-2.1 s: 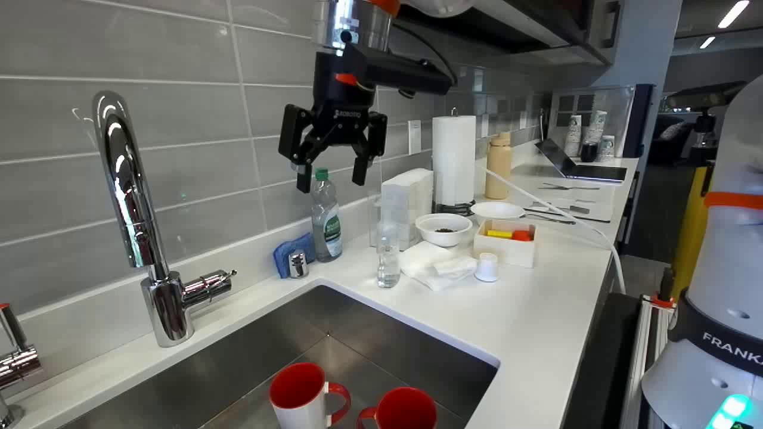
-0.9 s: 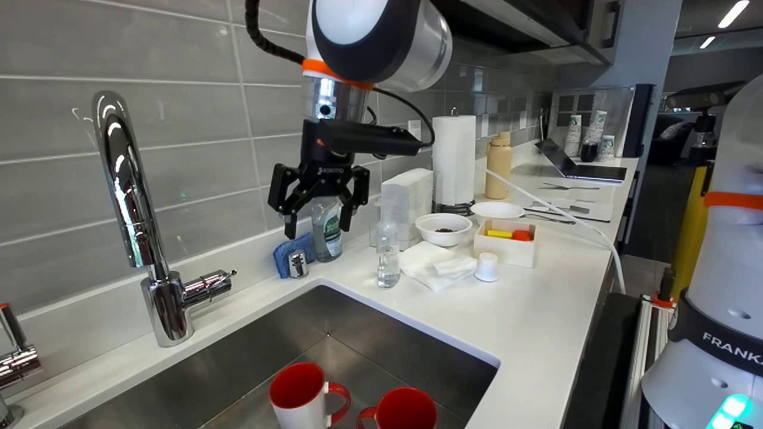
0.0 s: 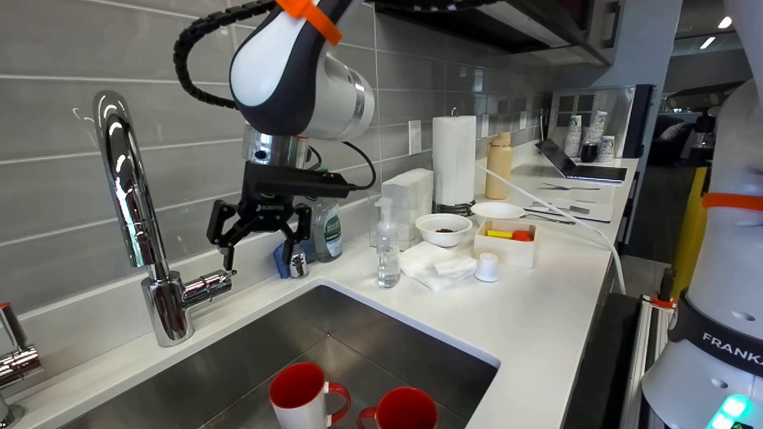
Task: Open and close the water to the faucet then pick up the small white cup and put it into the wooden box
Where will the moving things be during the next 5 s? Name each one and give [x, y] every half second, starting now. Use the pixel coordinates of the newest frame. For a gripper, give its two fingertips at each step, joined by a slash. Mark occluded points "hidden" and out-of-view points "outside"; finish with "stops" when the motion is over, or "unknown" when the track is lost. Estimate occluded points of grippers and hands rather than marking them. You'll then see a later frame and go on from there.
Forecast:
gripper: [285, 261]/[232, 267] [271, 272]/[220, 280] [270, 271]/[222, 280] [274, 268]/[227, 278] [278, 263]/[233, 274] [282, 260]/[237, 270] [290, 251]/[247, 260] [302, 257]/[262, 267] [292, 269]/[249, 278] [286, 276]/[239, 282] [286, 276]/[238, 282]

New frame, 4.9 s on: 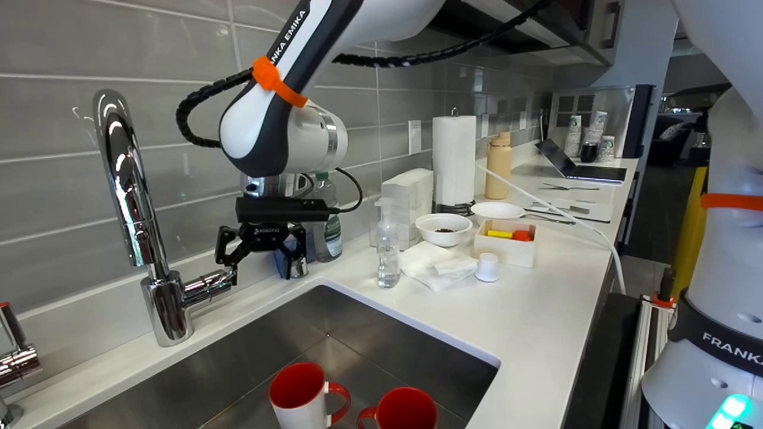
small white cup: [486, 267] [486, 267] [486, 267] [486, 267] [486, 267] [486, 267] [487, 267] [489, 267] [490, 267] [486, 251] [492, 220]
gripper: [286, 277]/[238, 283] [299, 237]/[249, 246] [362, 164]/[316, 169] [458, 169]/[416, 176] [511, 213]/[467, 221] [504, 228]/[462, 233] [514, 244]/[473, 250] [515, 254]/[476, 260] [498, 260]/[484, 262] [494, 247]/[479, 249] [502, 211]/[487, 211]

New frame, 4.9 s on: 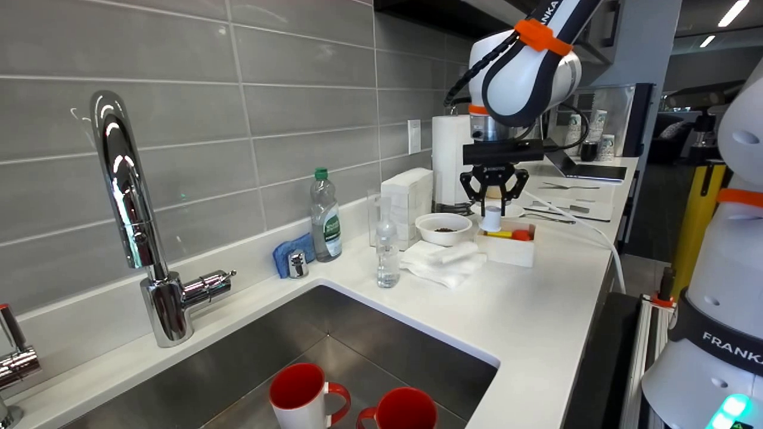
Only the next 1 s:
small white cup: [491, 219] [498, 224] [506, 228]
gripper: [500, 215]/[486, 215] [513, 201]/[499, 201] [517, 220]/[503, 220]

